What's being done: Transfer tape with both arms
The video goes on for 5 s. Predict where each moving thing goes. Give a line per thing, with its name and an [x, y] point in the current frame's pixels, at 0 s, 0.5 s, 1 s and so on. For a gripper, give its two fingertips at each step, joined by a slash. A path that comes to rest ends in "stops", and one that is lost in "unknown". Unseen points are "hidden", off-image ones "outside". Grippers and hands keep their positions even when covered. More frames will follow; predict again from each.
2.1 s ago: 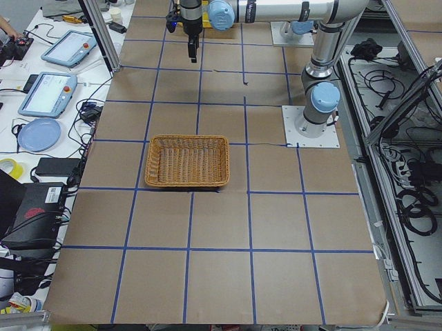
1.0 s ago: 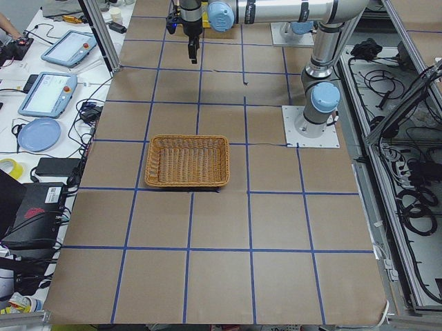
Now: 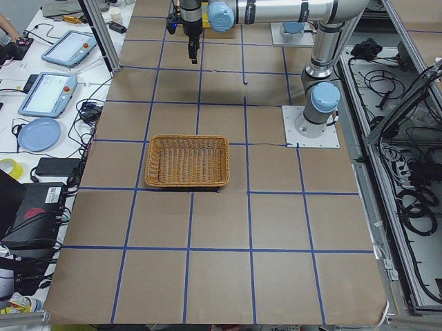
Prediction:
left gripper: [195, 64]/[192, 60] [195, 65]/[192, 60] [194, 65]/[192, 60] [194, 65]/[191, 61] [194, 65]/[191, 61] [194, 65]/[191, 61] [194, 66]/[191, 62] [193, 66]/[191, 62] [197, 68]/[195, 64] [203, 71]/[201, 67] [209, 75]/[207, 71]

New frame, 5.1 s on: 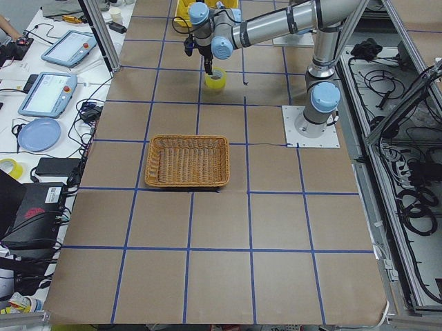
yellow tape roll: [215, 79] [215, 79] [215, 79] [213, 80] [208, 89] [201, 115] [196, 136] [194, 148] [191, 161] stops
left gripper: [210, 75]/[208, 71] [211, 82]/[209, 78] [212, 89]/[210, 85] [211, 90]/[209, 86] [206, 97]/[205, 94] [197, 124]/[194, 121] [189, 143]/[186, 140] [183, 149]/[180, 145] [177, 155]/[174, 150] [185, 121]/[183, 117] [198, 79]/[196, 75]

